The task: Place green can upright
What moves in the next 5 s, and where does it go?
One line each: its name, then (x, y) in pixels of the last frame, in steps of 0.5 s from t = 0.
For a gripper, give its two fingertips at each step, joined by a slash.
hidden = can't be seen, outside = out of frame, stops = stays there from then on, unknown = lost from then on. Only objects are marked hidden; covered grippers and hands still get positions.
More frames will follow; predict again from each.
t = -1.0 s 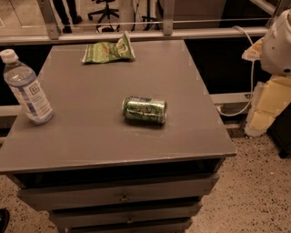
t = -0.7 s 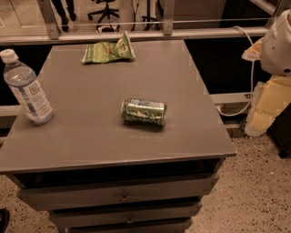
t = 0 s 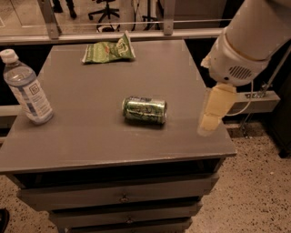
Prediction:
green soda can: (145, 110) (144, 111) (144, 111) (144, 111) (144, 112) (147, 105) (150, 98) (157, 89) (169, 75) (168, 72) (166, 77)
robot gripper with yellow fingers: (204, 134)/(202, 117) (168, 131)/(168, 113) (152, 129)/(154, 111) (139, 129)/(143, 109) (131, 132)/(135, 109) (132, 120)/(136, 100) (133, 109)/(137, 92) (138, 95)/(141, 80) (151, 76)/(152, 59) (152, 71)/(152, 52) (152, 74)/(153, 54)

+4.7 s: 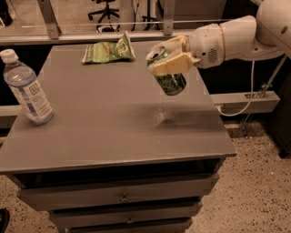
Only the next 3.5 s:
green soda can: (166, 71) (165, 80) (167, 86) (169, 90) (171, 91) (173, 93) (175, 95) (176, 97)
robot gripper with yellow fingers: (151, 69)/(152, 49) (152, 77)/(153, 57) (156, 83)/(157, 63) (160, 87)/(161, 67) (163, 89)/(163, 68) (164, 94)/(164, 70) (171, 106)/(170, 63) (177, 115)/(176, 56)

